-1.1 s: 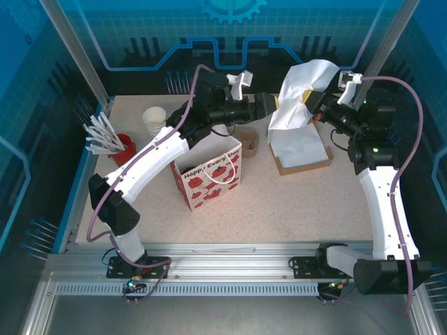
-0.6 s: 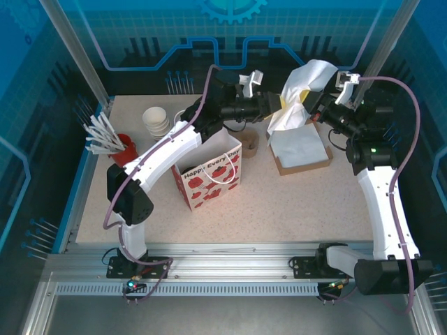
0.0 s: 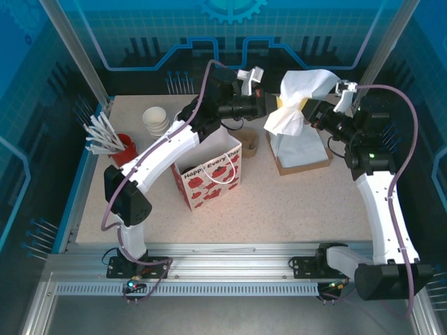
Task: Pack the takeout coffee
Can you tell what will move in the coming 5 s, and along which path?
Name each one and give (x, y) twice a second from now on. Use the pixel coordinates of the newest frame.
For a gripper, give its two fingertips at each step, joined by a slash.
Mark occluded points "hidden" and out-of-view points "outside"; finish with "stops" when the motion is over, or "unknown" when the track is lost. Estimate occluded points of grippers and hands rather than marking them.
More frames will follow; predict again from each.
white paper napkin: (297, 98) (236, 103) (194, 126) (206, 133) (206, 134) (202, 136) (204, 145) (204, 155) (204, 160) stops
robot's left gripper: (281, 104)/(281, 104) (234, 93)/(234, 94) (201, 117)/(201, 117) (198, 124)/(198, 125) (191, 116)/(191, 116) (191, 111)/(191, 112) (201, 134)/(201, 134) (203, 149)/(203, 150) (200, 133)/(211, 147) (208, 142)/(214, 148) (209, 148)/(213, 151)
robot's right gripper: (303, 102)/(306, 103) (296, 122)/(313, 121) (284, 129)/(299, 128) (282, 129)/(296, 129) (279, 130)/(293, 129) (278, 130)/(293, 129) (277, 131)/(292, 130) (275, 134)/(290, 133) (268, 139)/(284, 137) stops

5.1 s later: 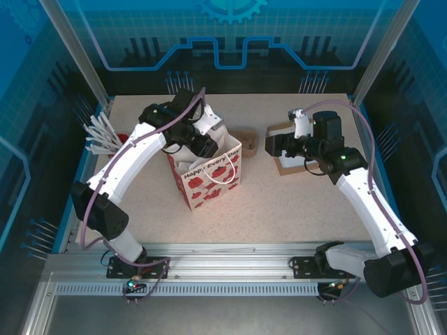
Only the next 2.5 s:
robot's left gripper: (208, 146)/(214, 151) (150, 124)/(176, 130) (122, 168)/(146, 159) (133, 163)/(156, 157) (137, 156)/(160, 153) (143, 158)/(165, 156)
robot's right gripper: (266, 141)/(283, 138) (279, 139)/(302, 135) (300, 161)/(326, 161) (297, 157)/(321, 158) (293, 157)/(317, 156) (293, 155)/(317, 154)

